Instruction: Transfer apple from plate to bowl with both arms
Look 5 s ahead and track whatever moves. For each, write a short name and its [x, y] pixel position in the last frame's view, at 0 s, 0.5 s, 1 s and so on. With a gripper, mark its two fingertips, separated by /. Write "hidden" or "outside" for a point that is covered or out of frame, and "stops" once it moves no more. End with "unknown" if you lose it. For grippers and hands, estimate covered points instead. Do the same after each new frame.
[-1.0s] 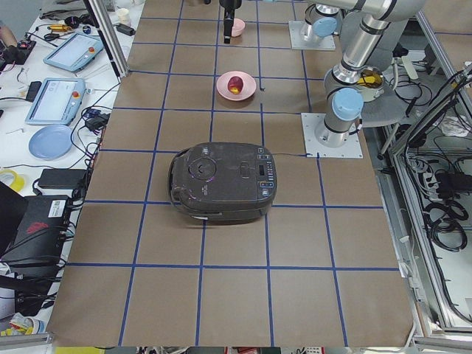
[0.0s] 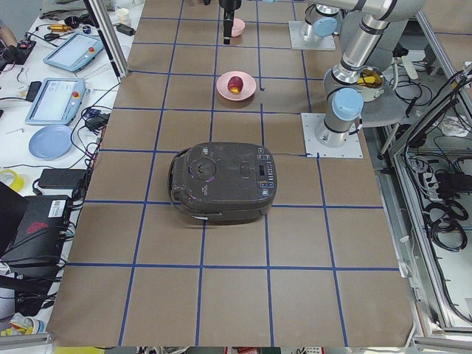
red apple: [235, 85] [235, 85] [235, 85] [235, 85] [235, 85] [235, 85] [235, 85] [235, 85] [234, 83] [228, 78] [221, 64]
left gripper: [227, 44]/[227, 39] [227, 45]/[227, 40] [227, 45]/[227, 40] [226, 47]/[226, 41] [227, 50]/[227, 44] [232, 61]/[232, 54] [234, 73]/[234, 65] [234, 85]/[234, 76] [233, 88]/[233, 80] [228, 82]/[228, 74] [222, 69]/[222, 61]
right gripper: outside outside outside outside outside outside outside [229, 15]/[228, 10] [229, 19]/[229, 14] [229, 25]/[229, 21] [227, 24]/[226, 21]

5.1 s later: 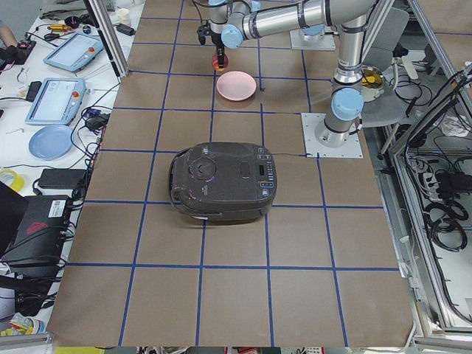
red apple: [220, 62] [220, 53] [220, 50] [221, 50] [224, 50] [228, 50] [230, 50] [231, 52] stops
small pink bowl: hidden [226, 37] [228, 44] [231, 55] stops
left gripper: [221, 66]/[221, 58] [222, 58]/[219, 51] [224, 55]/[219, 48] [225, 55]/[218, 48] [229, 54]/[222, 48] [233, 53]/[225, 48] [234, 51]/[227, 46] [233, 47]/[228, 42] [231, 44]/[228, 38] [233, 32]/[233, 27] [228, 35]/[228, 30]
right gripper: [226, 24]/[226, 21] [226, 31]/[226, 28] [228, 41]/[228, 37] [231, 51]/[231, 48] [229, 43]/[229, 40] [226, 35]/[226, 31] [225, 31]/[225, 27] outside outside outside outside

